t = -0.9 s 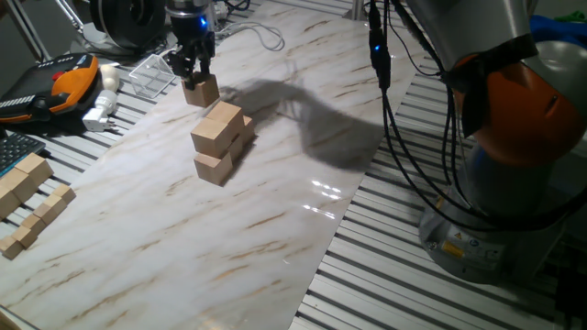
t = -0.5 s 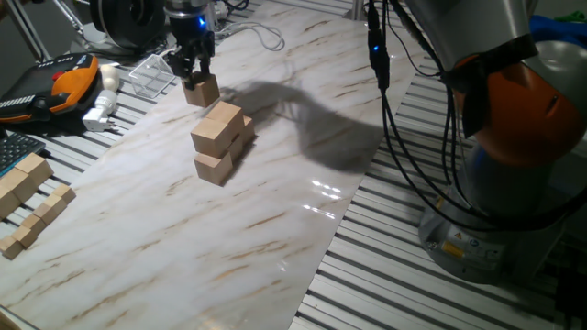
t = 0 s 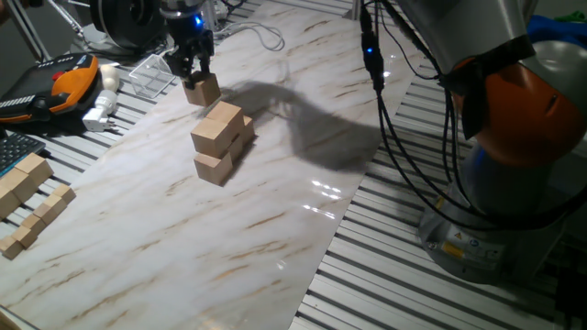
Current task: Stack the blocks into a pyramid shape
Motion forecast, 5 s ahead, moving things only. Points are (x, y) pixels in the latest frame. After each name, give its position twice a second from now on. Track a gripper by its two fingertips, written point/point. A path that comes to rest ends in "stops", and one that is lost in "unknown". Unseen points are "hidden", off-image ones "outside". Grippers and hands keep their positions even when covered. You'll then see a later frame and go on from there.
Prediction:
wooden cube block: (202, 89) (212, 73) (213, 80) (213, 91) (214, 98) (214, 105) stops
gripper: (189, 88)/(203, 77) (199, 73)/(215, 62) (199, 74)/(218, 64) (199, 86)/(218, 76) (200, 93)/(218, 82) (201, 101)/(218, 88) (202, 106)/(218, 92) (202, 106)/(218, 91) (199, 106)/(220, 89) (201, 93)/(221, 76) (207, 72)/(221, 58)

